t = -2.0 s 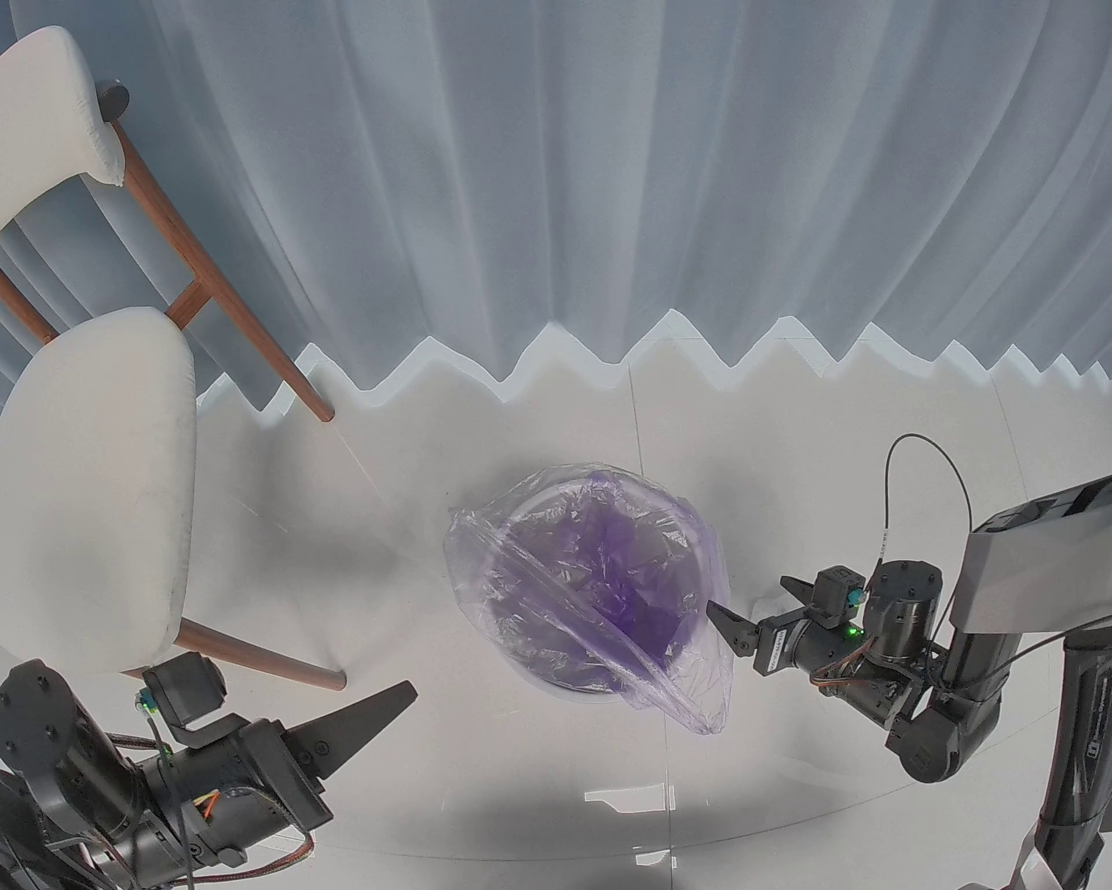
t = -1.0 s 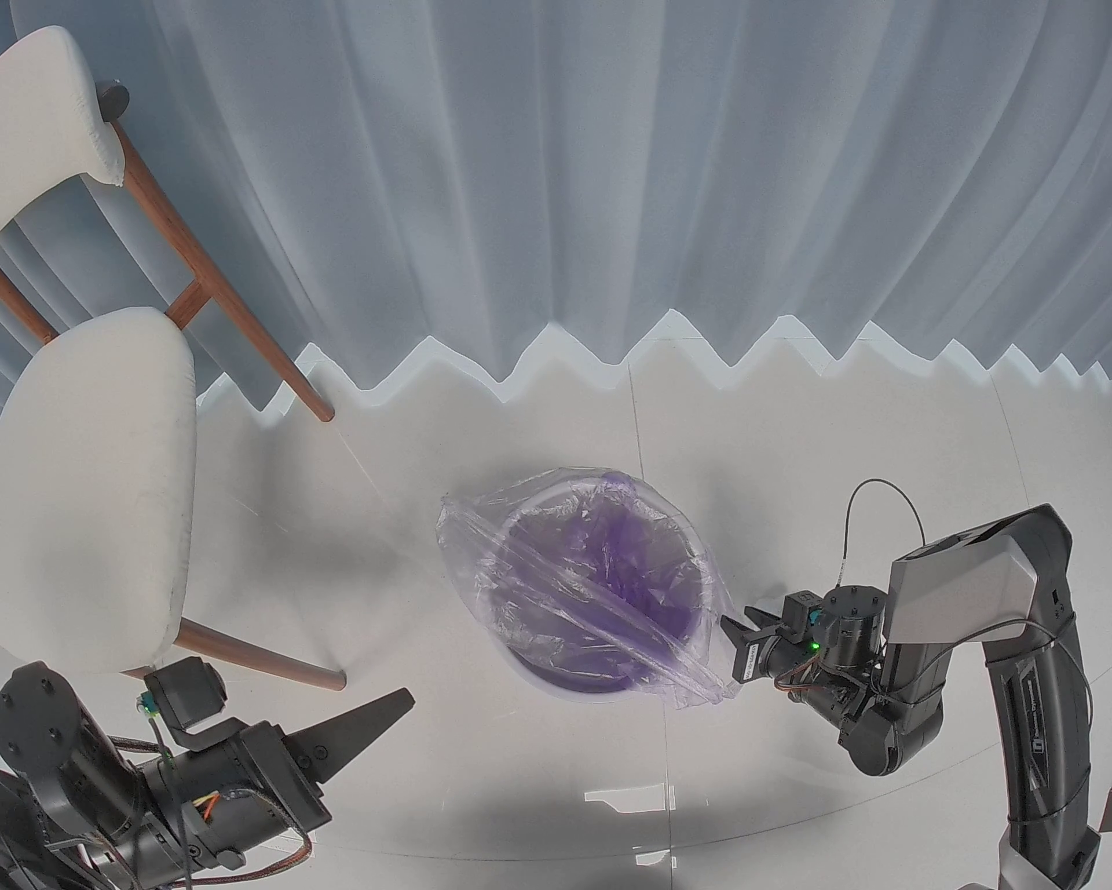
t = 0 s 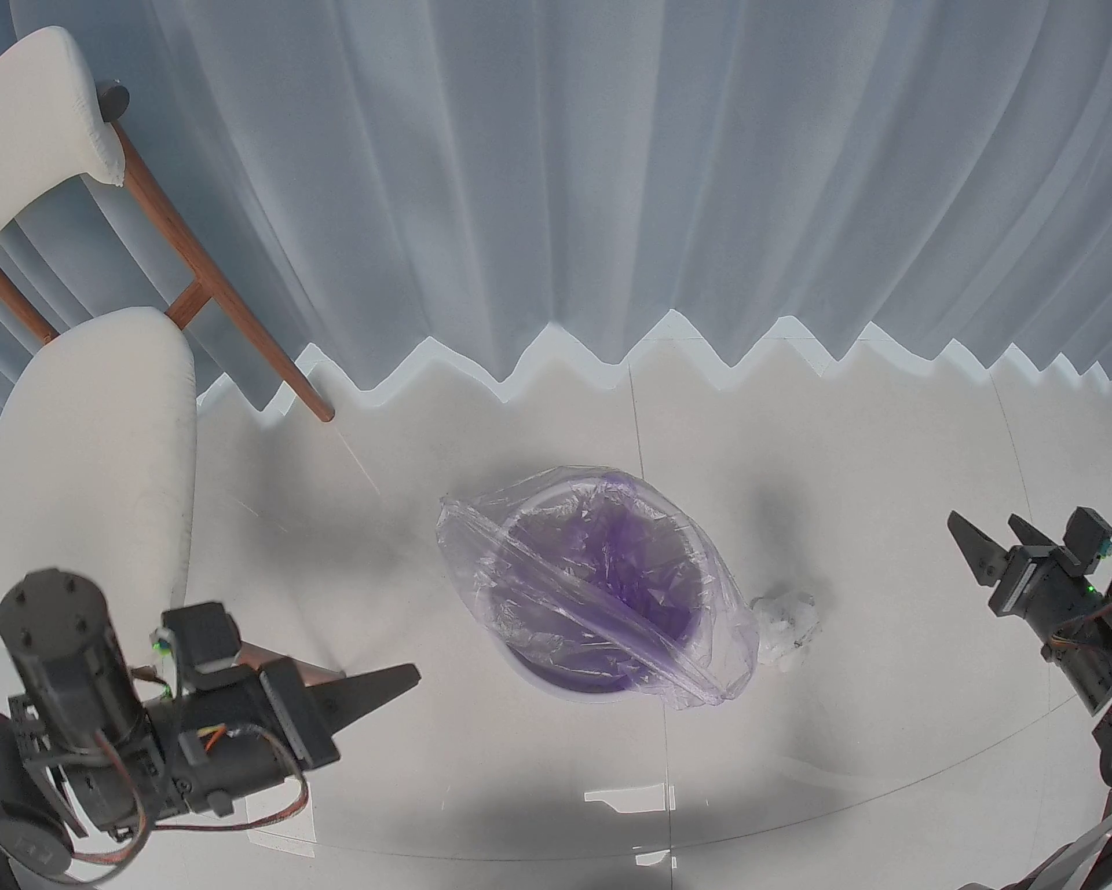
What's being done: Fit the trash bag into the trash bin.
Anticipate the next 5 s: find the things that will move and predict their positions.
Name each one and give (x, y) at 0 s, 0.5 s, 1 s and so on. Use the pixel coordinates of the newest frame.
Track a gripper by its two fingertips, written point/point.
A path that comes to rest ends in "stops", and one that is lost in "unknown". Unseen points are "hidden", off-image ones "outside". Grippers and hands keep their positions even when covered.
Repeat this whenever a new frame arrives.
robot's left gripper: (412, 678)/(415, 676) (512, 599)/(608, 540) (559, 644)/(648, 601) (560, 602)/(638, 555) (580, 597)/(603, 583) (573, 591)/(577, 589) (502, 723)/(507, 721) (480, 752)/(484, 751) (481, 735)/(485, 734) (449, 746)/(512, 719) (400, 717)/(484, 679)
robot's right gripper: (955, 523)/(1012, 527) (1015, 567)/(1066, 567) (1037, 497)/(1082, 503) (1020, 493)/(1068, 499) (1009, 489)/(1059, 496) (1004, 495)/(1054, 502) (1004, 495)/(1054, 502) (1002, 500)/(1053, 506) (998, 508)/(1049, 512) (991, 526)/(1042, 524) (995, 544)/(1046, 540)

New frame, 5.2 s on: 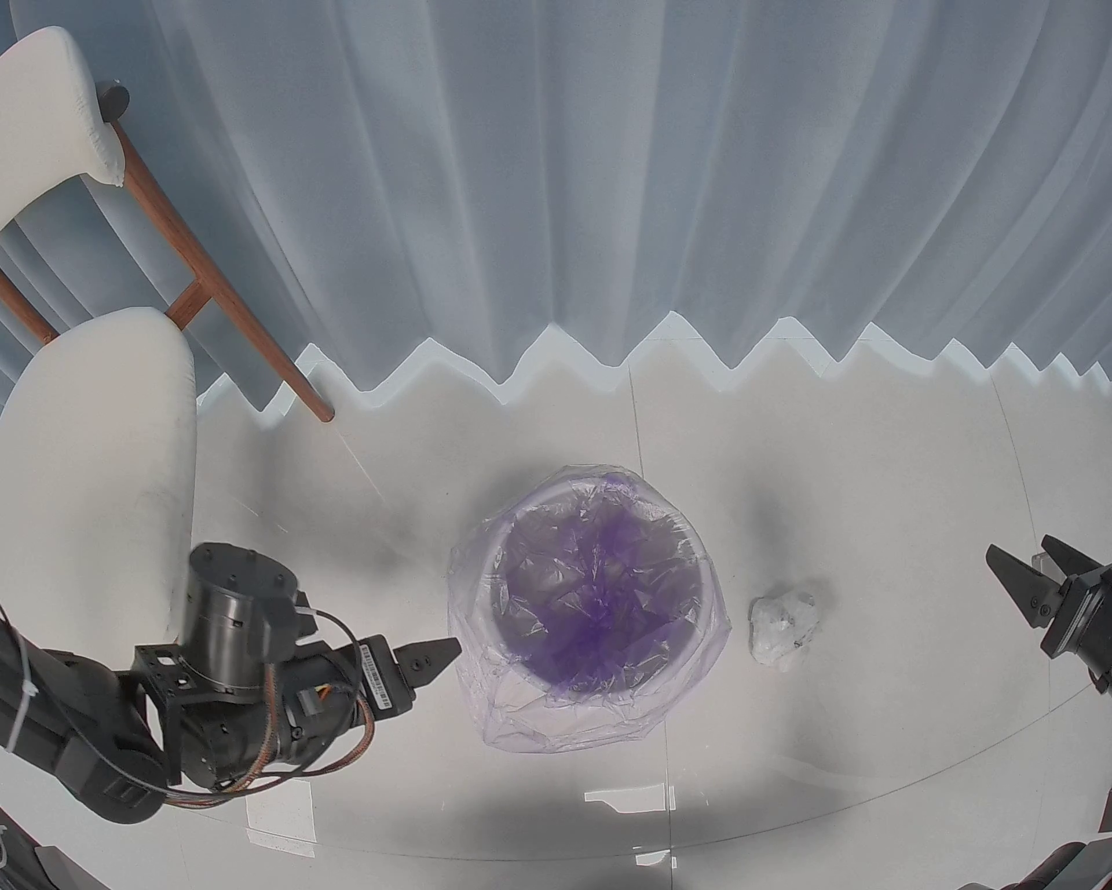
robot's left gripper: (366, 676)/(454, 647) (365, 571)/(460, 572) (389, 577)/(472, 576) (382, 604)/(459, 601) (388, 604)/(460, 598) (378, 621)/(452, 615) (335, 611)/(418, 606) (304, 585)/(391, 583) (257, 571)/(333, 565) (251, 572)/(326, 564) (250, 584)/(325, 578)
robot's right gripper: (993, 556)/(1046, 548) (991, 573)/(1045, 560) (992, 572)/(1046, 558) (991, 574)/(1044, 560) (985, 587)/(1040, 572) (983, 595)/(1038, 579) (948, 560)/(998, 575) (729, 686)/(802, 689) (665, 691)/(742, 692) (685, 698)/(695, 697) (674, 706)/(678, 704)

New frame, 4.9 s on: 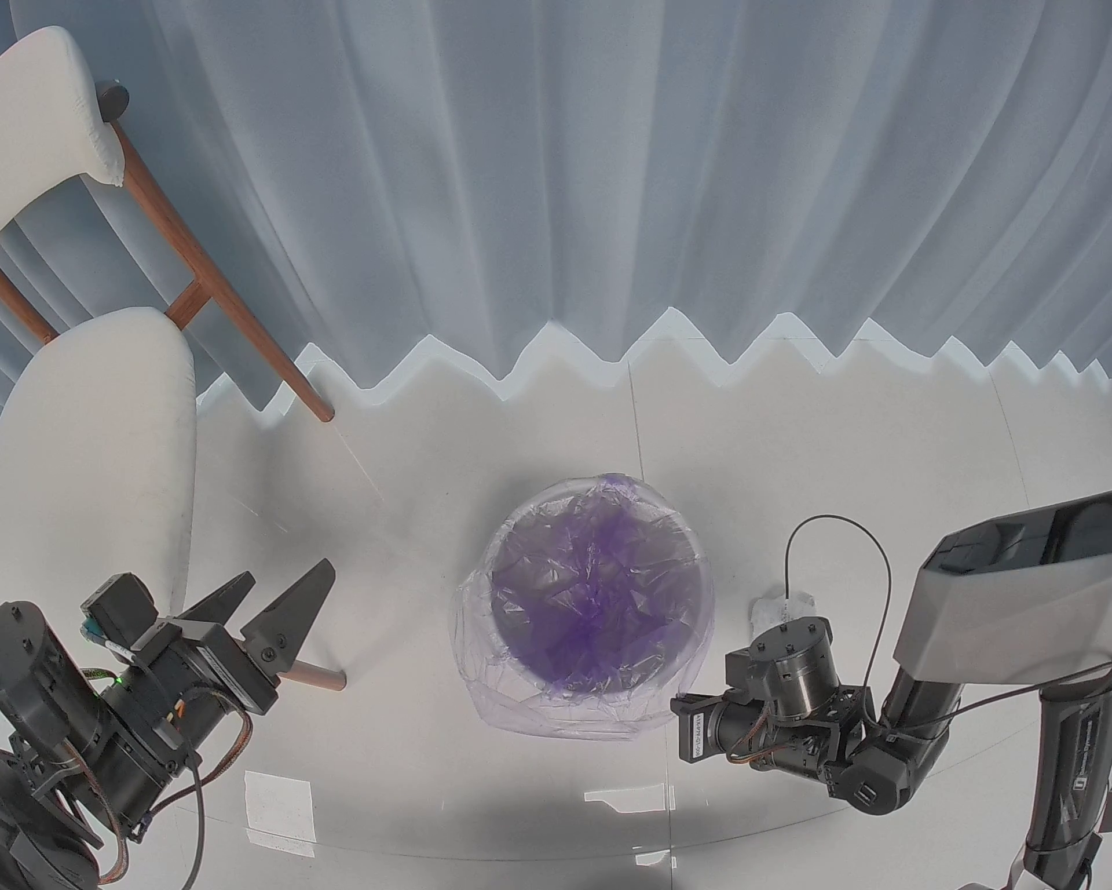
purple translucent trash bag: (587, 607) (589, 608) (587, 608) (587, 610) (587, 610) (587, 610) (581, 610) (551, 607) (528, 583) (509, 546) (511, 515)
crumpled white wad: (784, 628) (784, 628) (784, 628) (784, 628) (784, 628) (784, 628) (779, 628) (755, 626) (736, 609) (721, 584) (719, 558)
robot's left gripper: (250, 578)/(326, 571) (244, 585)/(319, 579) (234, 583)/(311, 575) (209, 573)/(280, 557) (189, 566)/(246, 539) (174, 579)/(224, 548) (176, 580)/(223, 552) (196, 606)/(247, 587) (195, 611)/(241, 589) (199, 629)/(248, 606) (198, 631)/(247, 608)
robot's right gripper: (677, 705)/(682, 703) (690, 724)/(694, 722) (705, 728)/(711, 727) (679, 718)/(759, 699) (784, 599)/(863, 588) (928, 379)/(987, 409) (910, 392)/(968, 425) (829, 582)/(894, 581) (746, 562)/(814, 562) (729, 573)/(796, 573) (715, 550)/(780, 551)

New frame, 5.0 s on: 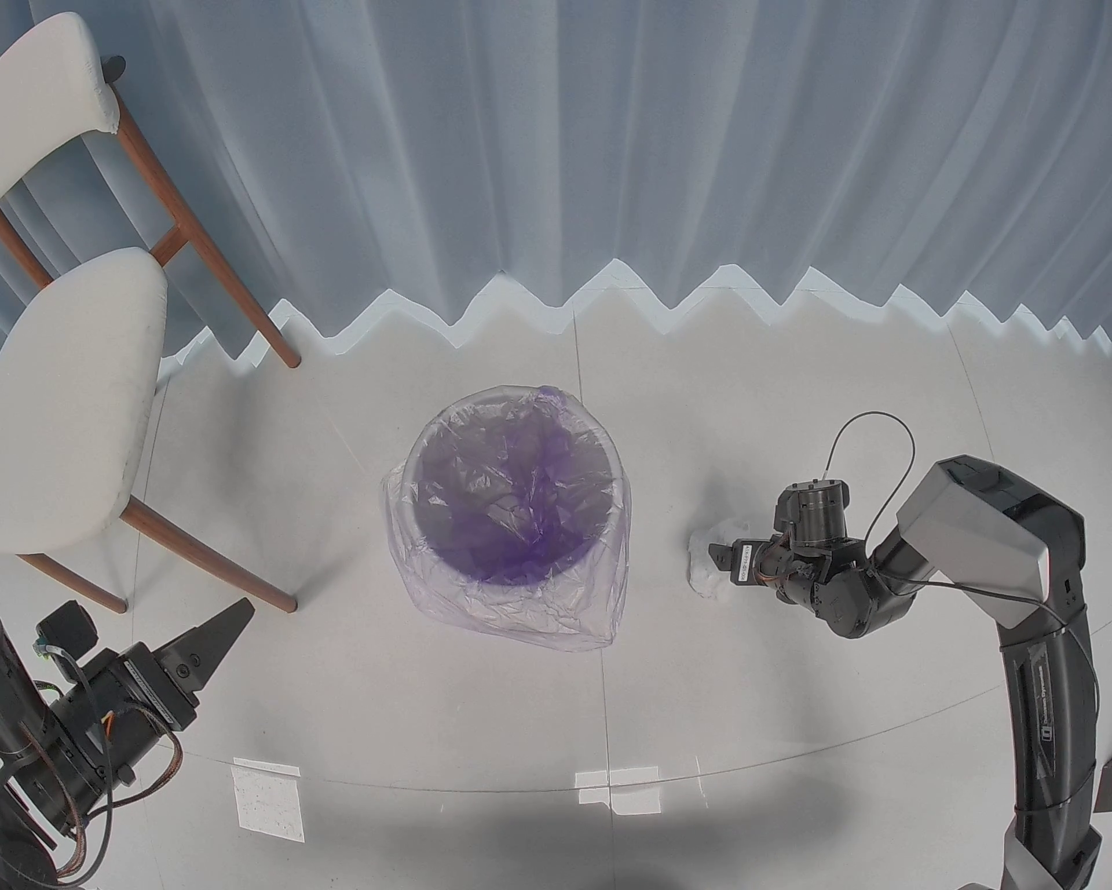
purple translucent trash bag: (511, 515) (511, 515) (511, 515) (521, 548) (531, 581) (551, 597) (577, 600) (603, 603) stops
crumpled white wad: (719, 558) (721, 556) (737, 546) (745, 544) (753, 541) (735, 546) (699, 556) (664, 565) (652, 579) (615, 581) (610, 584)
robot's left gripper: (198, 631)/(247, 608) (187, 628)/(235, 601) (171, 619)/(221, 599) (167, 641)/(229, 646) (160, 600)/(223, 615) (146, 584)/(208, 594) (90, 632)/(150, 662) (40, 739)/(112, 758) (52, 740)/(132, 788) (33, 736)/(108, 770) (33, 736)/(107, 769)
robot's right gripper: (715, 550)/(780, 551) (733, 547)/(753, 548) (754, 532)/(759, 532) (811, 510)/(817, 509) (825, 525)/(831, 523) (737, 512)/(744, 511) (696, 539)/(703, 538) (690, 551)/(697, 549) (675, 564)/(682, 562) (637, 567)/(644, 565) (630, 578)/(636, 576)

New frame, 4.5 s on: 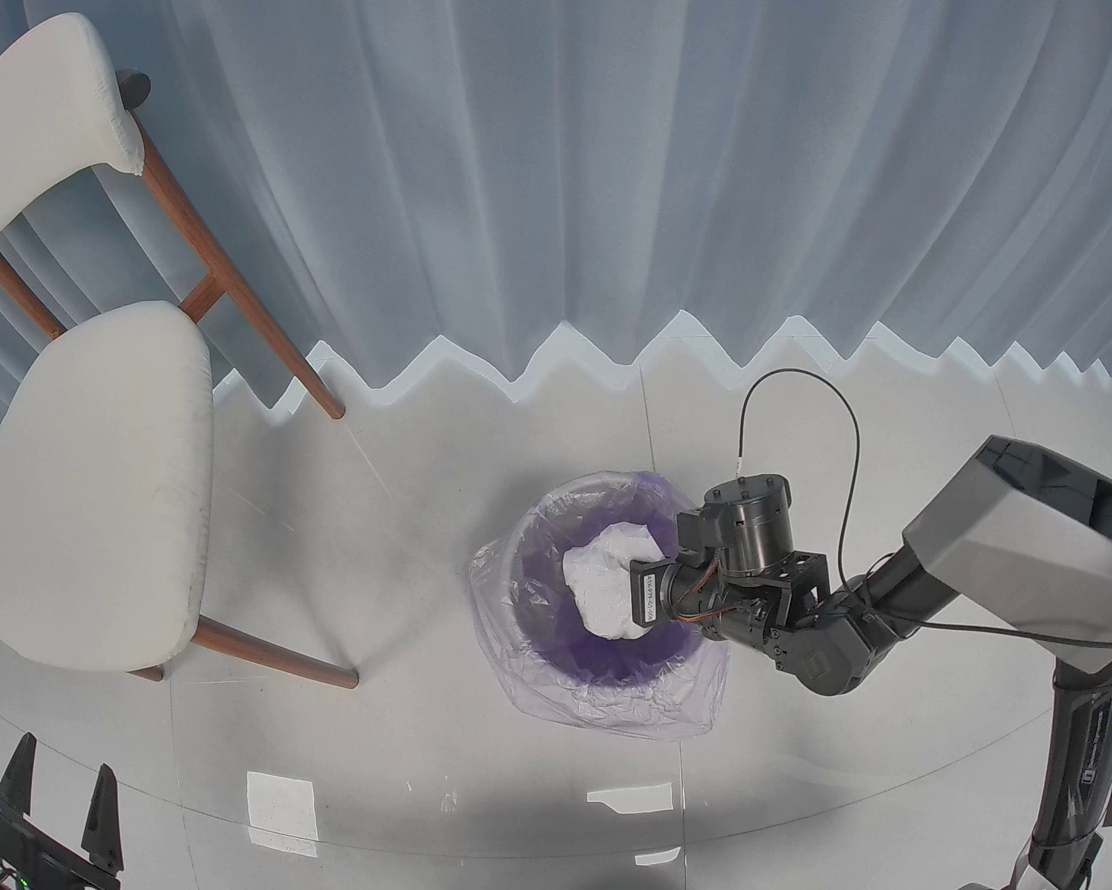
robot's right gripper: (637, 567)/(644, 565) (630, 578)/(636, 576) (629, 572)/(635, 571) (635, 555)/(642, 554) (635, 569)/(641, 568) (612, 580)/(668, 570) (605, 535)/(688, 525) (772, 428)/(856, 436) (1014, 536)/(1073, 539) (1053, 709)/(1109, 679) (1042, 749)/(1101, 707)

